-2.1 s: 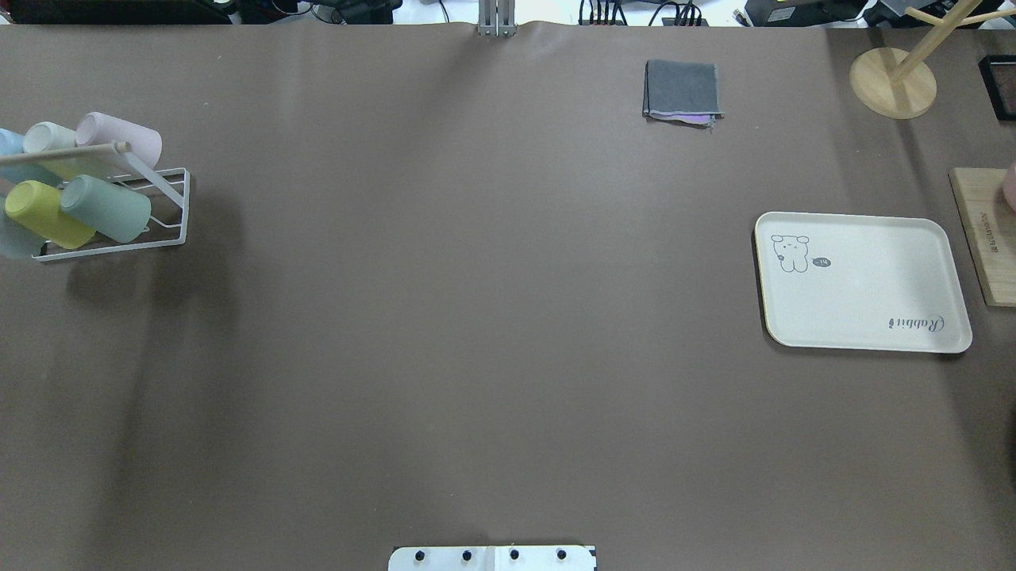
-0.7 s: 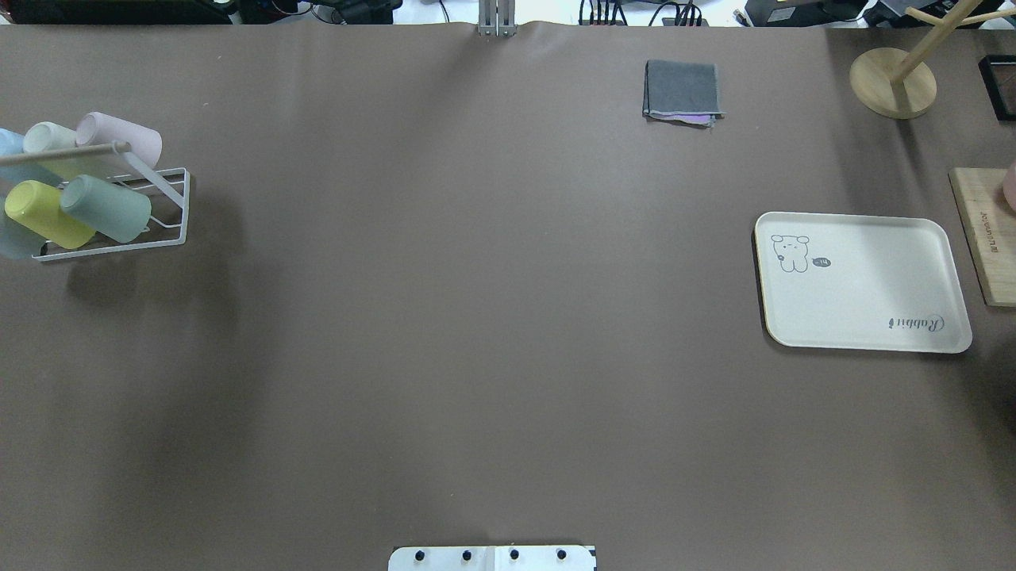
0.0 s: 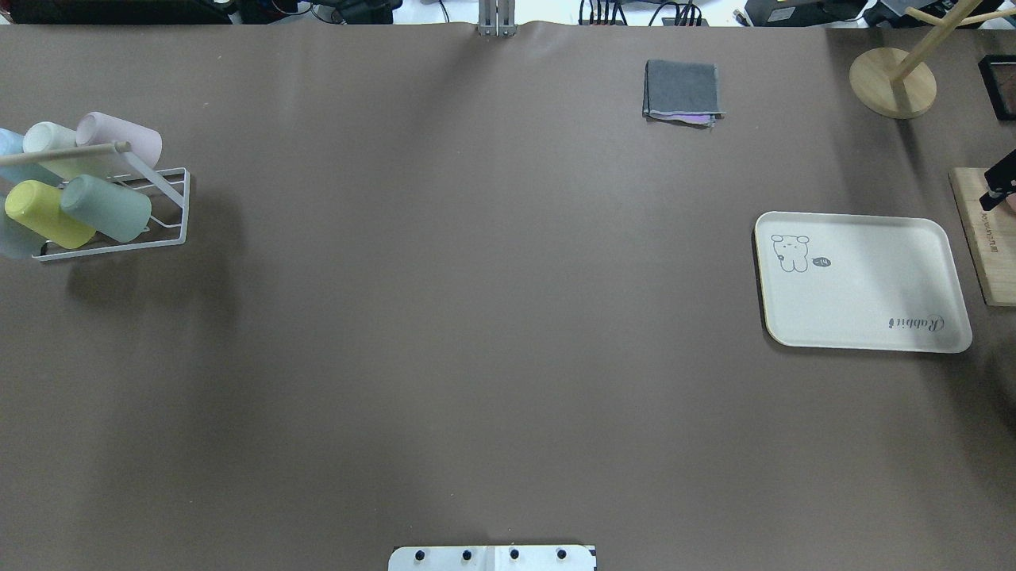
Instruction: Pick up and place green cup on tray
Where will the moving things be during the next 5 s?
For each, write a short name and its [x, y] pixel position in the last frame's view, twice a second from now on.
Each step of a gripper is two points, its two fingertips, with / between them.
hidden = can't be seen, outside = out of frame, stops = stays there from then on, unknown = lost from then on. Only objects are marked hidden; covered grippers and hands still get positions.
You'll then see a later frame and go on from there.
white rectangular tray: [862, 282] [862, 282] [862, 282] [862, 282] [862, 282] [862, 282] [862, 282] [863, 282] [864, 281] [860, 272] [849, 265]
robot's left gripper: outside outside/[31, 212] [80, 179]/[119, 246] [163, 199]/[157, 269] [144, 204]/[113, 261] [134, 196]/[93, 244] [143, 190]/[99, 233] [144, 192]/[101, 233] [139, 195]/[91, 232] [148, 202]/[94, 233] [144, 204]/[89, 234]
robot's right gripper: [978, 213]/outside [960, 231]/outside [932, 255]/[991, 262] [929, 271]/[979, 277] [937, 281]/[967, 285] [936, 286]/[967, 290] [944, 294]/[974, 297] [952, 299]/[973, 301] [956, 299]/[967, 300] [956, 295]/[960, 296] [948, 287]/[952, 287]

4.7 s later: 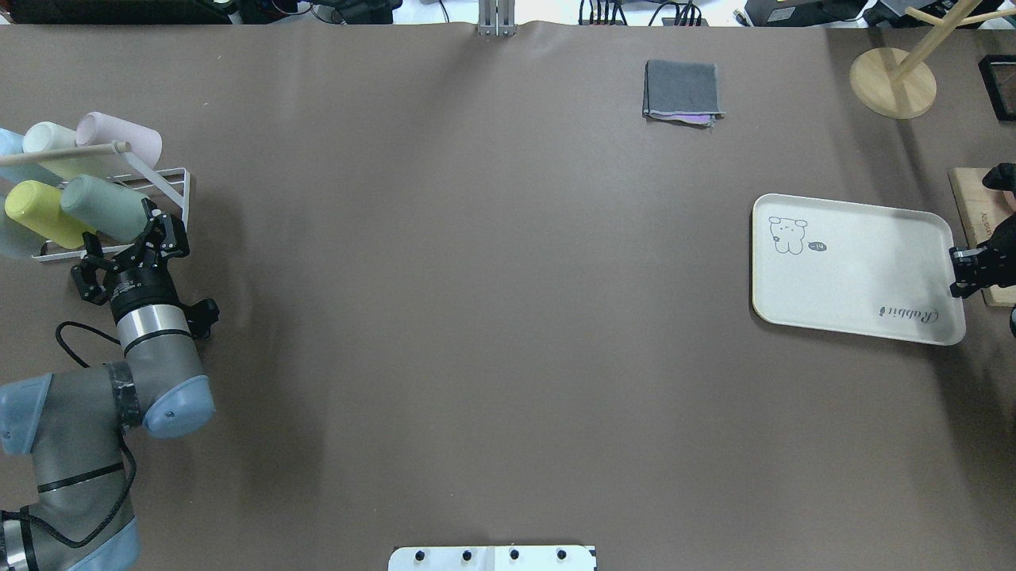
green cup: [106, 208] [106, 208] [106, 208] [106, 208] [106, 208] [106, 208] [106, 208] [106, 208] [106, 205] [106, 199] [83, 192]
white rectangular tray: [857, 268] [842, 263] [827, 258] [802, 260] [739, 251] [645, 251] [559, 263] [497, 292] [450, 317] [437, 333] [437, 339]
robot's left gripper: [147, 203]/[92, 233] [144, 204]/[90, 234] [137, 203]/[83, 233] [133, 202]/[79, 233] [136, 202]/[82, 232] [135, 195]/[81, 225] [131, 182]/[78, 214] [134, 178]/[82, 211] [130, 174]/[81, 206] [130, 173]/[91, 199] [122, 170]/[83, 194]
robot's right gripper: [954, 293]/[958, 293] [943, 279]/[946, 279] [936, 268]/[939, 268] [917, 264]/[920, 264] [848, 251]/[851, 251] [756, 242]/[758, 243] [661, 268]/[663, 269] [604, 304]/[606, 305] [556, 329]/[559, 330] [539, 343]/[542, 343] [543, 342]/[551, 343]

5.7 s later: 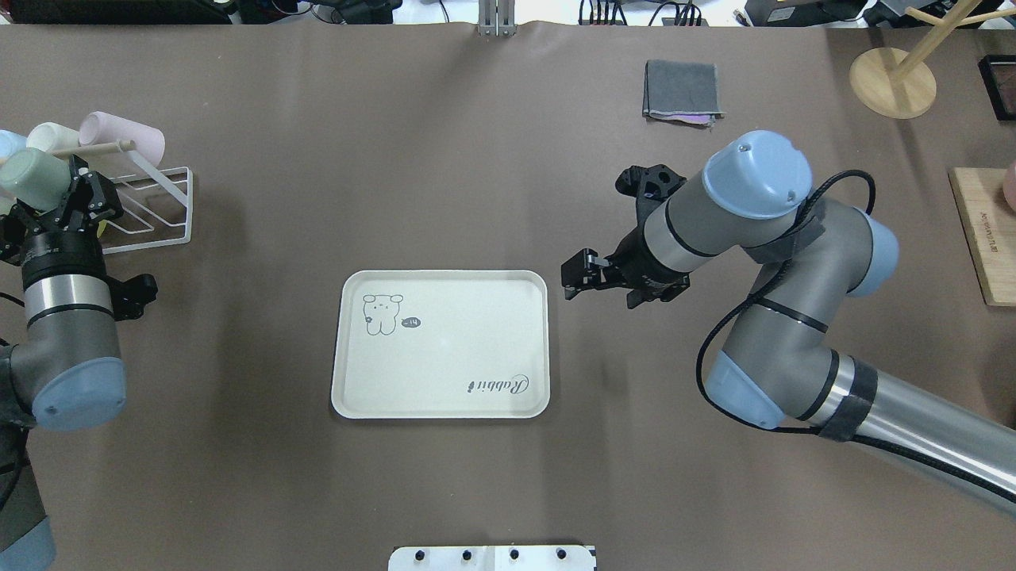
green cup: [43, 182] [31, 155] [70, 154] [169, 182] [261, 216] [353, 257] [418, 289] [434, 301] [446, 308] [452, 318] [452, 322]
robot's left gripper: [75, 159]/[28, 181] [67, 132]/[17, 151] [97, 124]/[71, 152] [173, 143]/[180, 182] [251, 177]/[275, 223] [359, 233]/[388, 276] [423, 269]/[451, 308] [440, 284]/[466, 319] [454, 288]/[479, 322] [456, 303]/[480, 337] [456, 307]/[480, 342]
robot's right gripper: [568, 294]/[625, 302] [690, 276]/[744, 279] [803, 287]/[859, 287] [924, 265]/[985, 257] [1001, 271]/outside outside outside outside stops

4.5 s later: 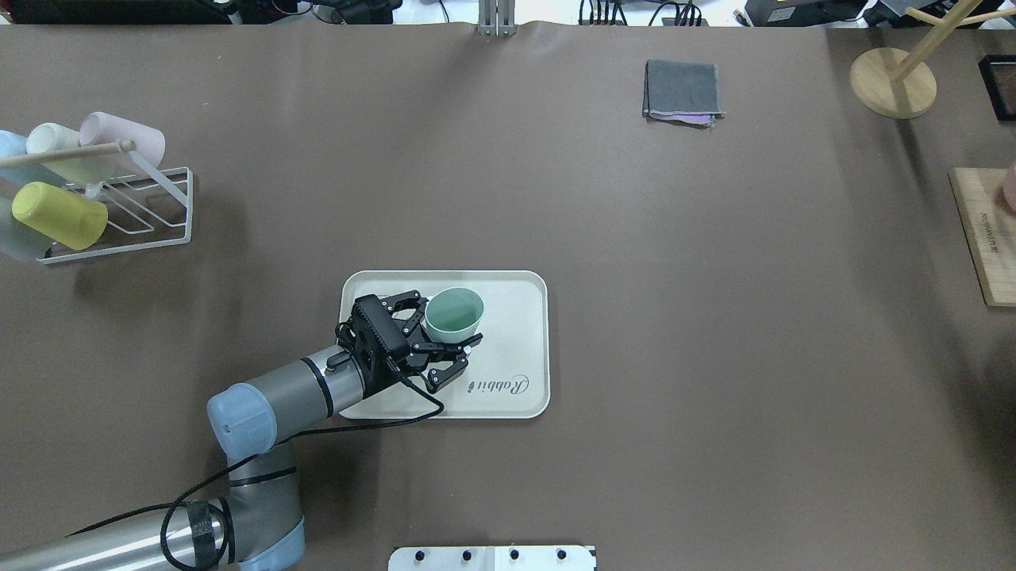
green cup: [452, 317] [452, 322] [452, 325] [452, 328] [436, 340] stops
robot's left gripper: [456, 301]/[481, 336] [456, 307]/[480, 342] [453, 306]/[481, 347] [449, 302]/[481, 350] [411, 304]/[443, 356] [384, 276]/[421, 332] [378, 156]/[424, 211] [286, 12]/[347, 64] outside/[98, 3] outside outside

